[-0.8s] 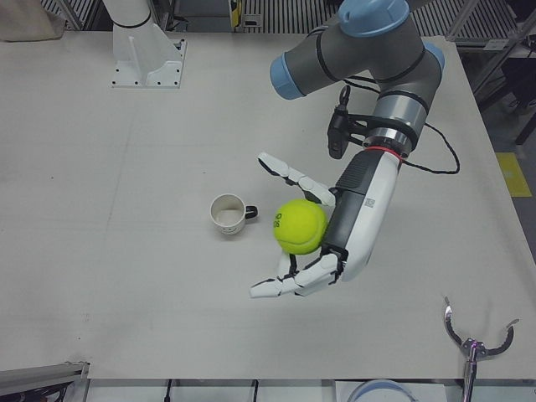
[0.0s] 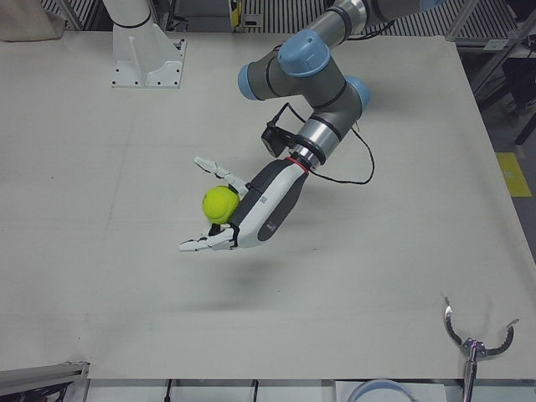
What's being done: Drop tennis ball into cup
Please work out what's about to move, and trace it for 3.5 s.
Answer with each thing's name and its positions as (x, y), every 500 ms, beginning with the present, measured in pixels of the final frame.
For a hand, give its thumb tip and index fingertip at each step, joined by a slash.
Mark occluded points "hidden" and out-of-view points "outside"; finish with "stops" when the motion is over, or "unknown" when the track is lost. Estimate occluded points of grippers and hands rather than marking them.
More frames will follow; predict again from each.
yellow tennis ball: (221, 204) (222, 200) (224, 195) (225, 197) (226, 207) (228, 216) stops
five-fingered robot hand: (196, 160)/(180, 247) (199, 166)/(187, 247) (202, 172)/(193, 246) (203, 173)/(196, 246) (203, 168)/(195, 246) (206, 162)/(200, 249) (276, 159)/(304, 292) (333, 156)/(389, 328)

